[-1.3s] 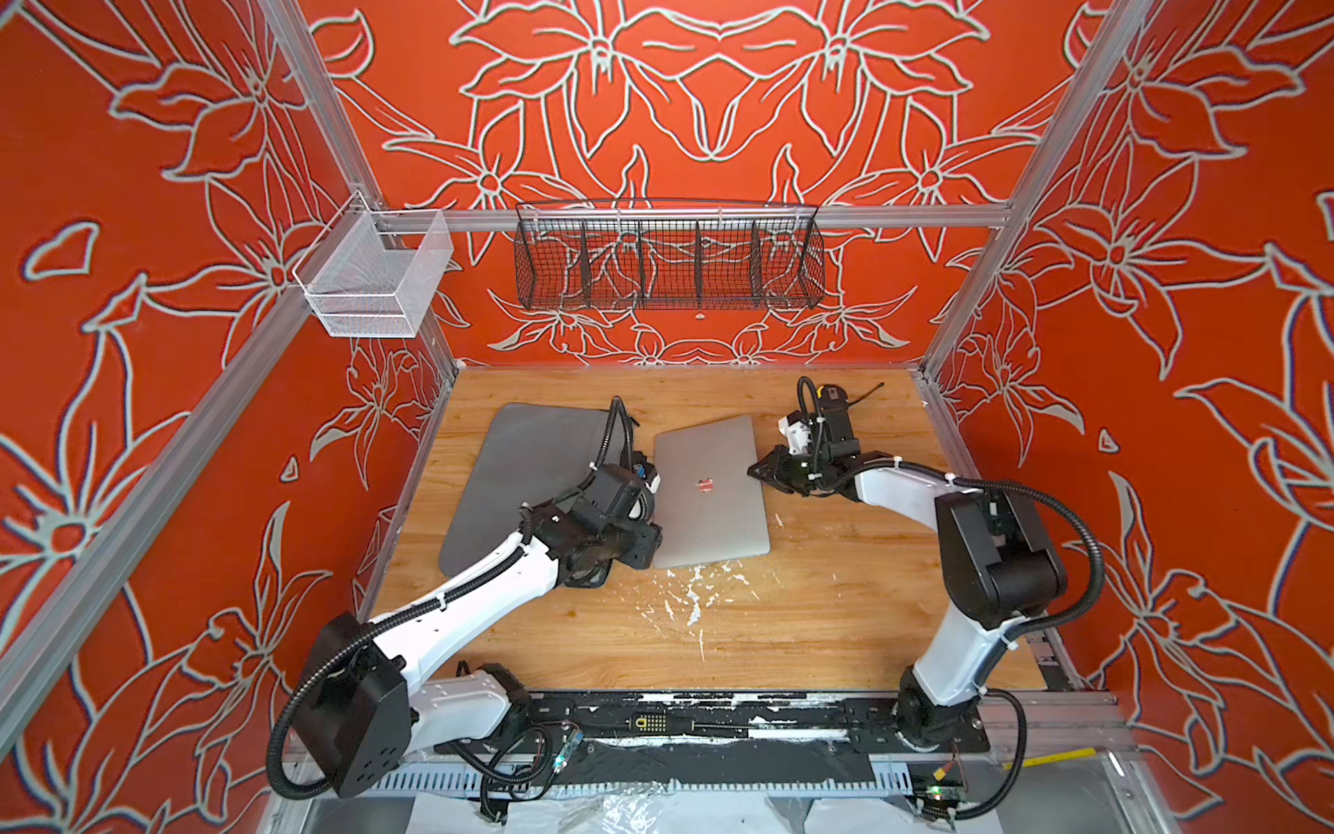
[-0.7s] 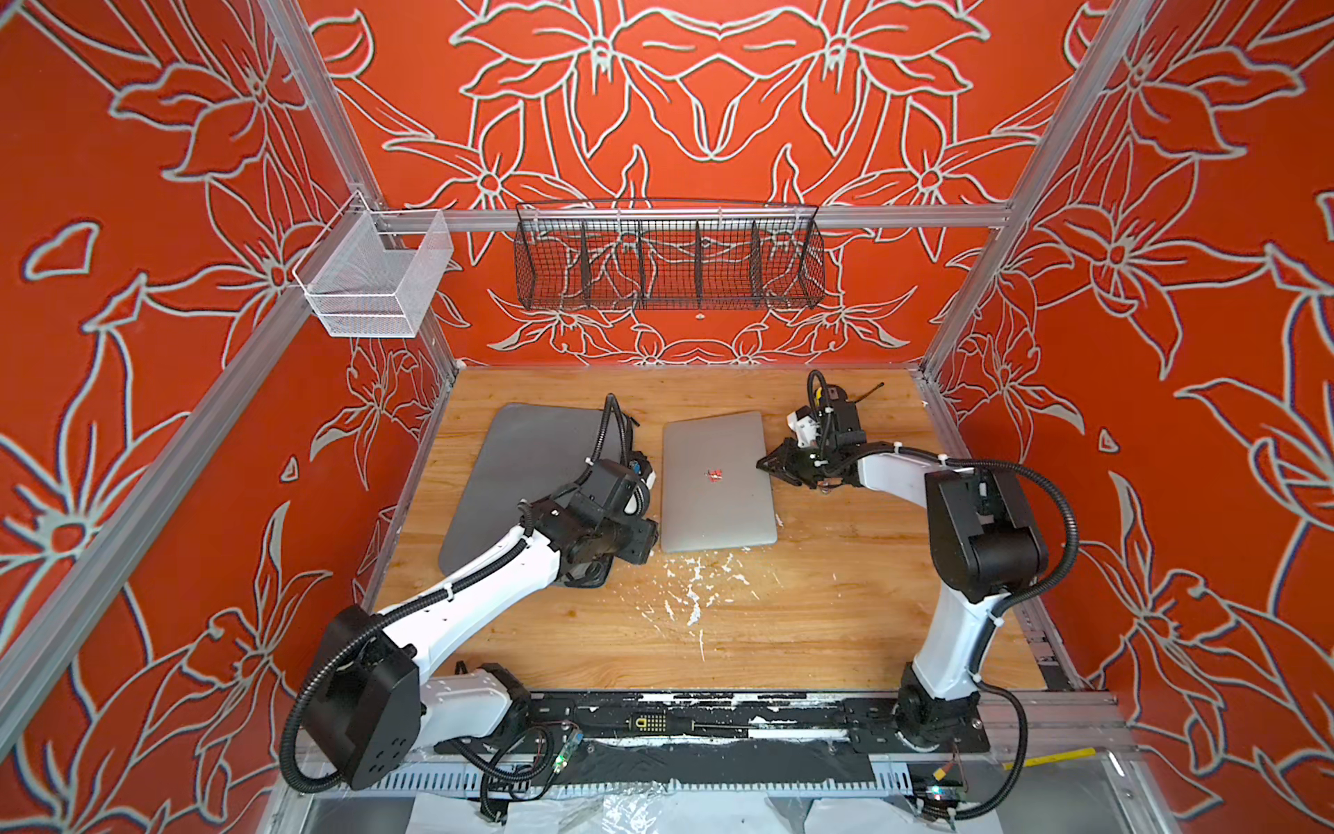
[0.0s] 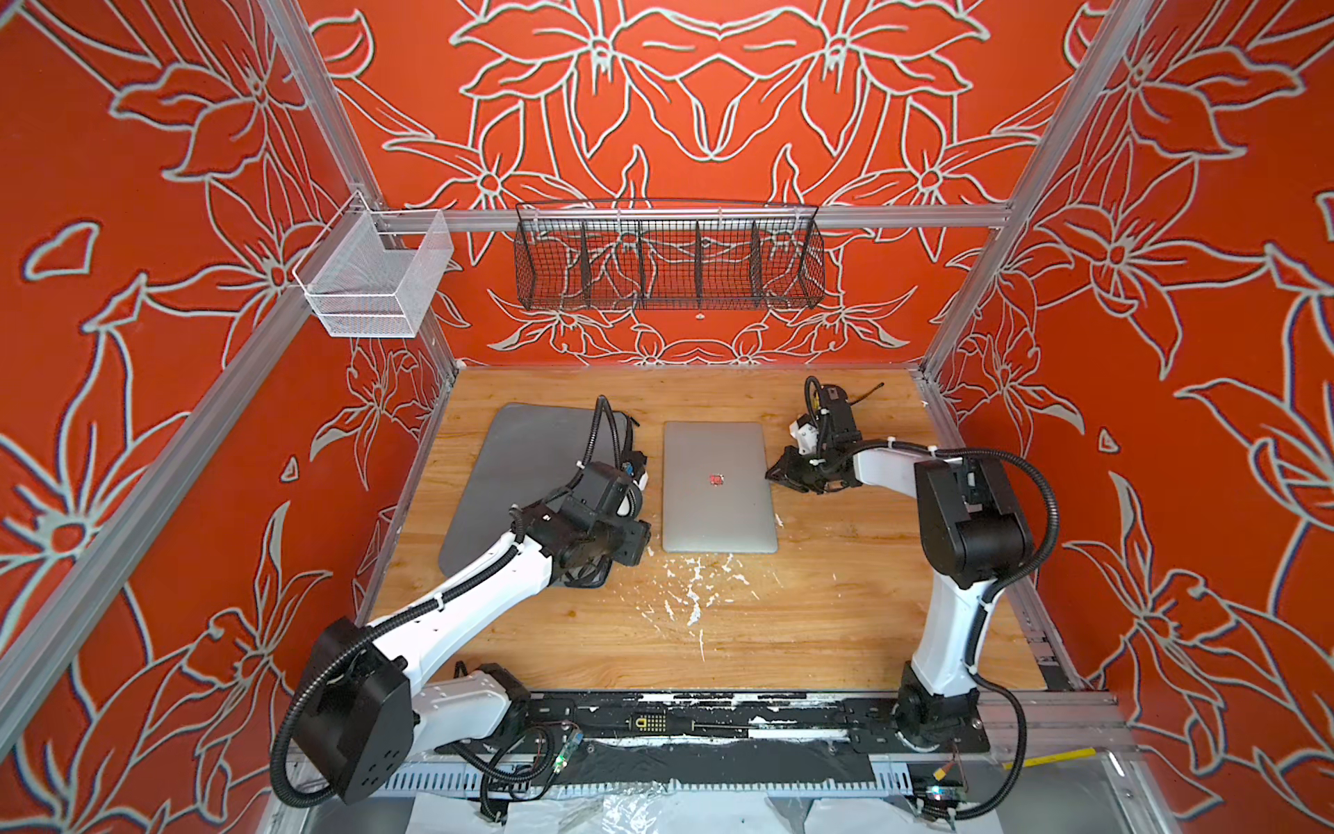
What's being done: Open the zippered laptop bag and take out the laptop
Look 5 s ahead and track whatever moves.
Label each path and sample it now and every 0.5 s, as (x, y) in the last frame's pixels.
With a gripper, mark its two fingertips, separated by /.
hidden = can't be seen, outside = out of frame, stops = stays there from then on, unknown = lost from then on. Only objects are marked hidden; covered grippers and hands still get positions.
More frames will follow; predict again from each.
left gripper: (648, 532)/(642, 548) (640, 519)/(632, 535) (623, 505)/(617, 520) (583, 507)/(583, 525) (550, 511)/(556, 531) (547, 520)/(555, 541) (551, 522)/(558, 543) (555, 515)/(562, 536) (556, 502)/(563, 521) stops
right gripper: (767, 471)/(771, 480) (784, 460)/(788, 471) (811, 456)/(814, 471) (843, 504)/(840, 525) (869, 540)/(860, 566) (868, 531)/(858, 558) (858, 516)/(849, 542) (846, 497)/(839, 522) stops

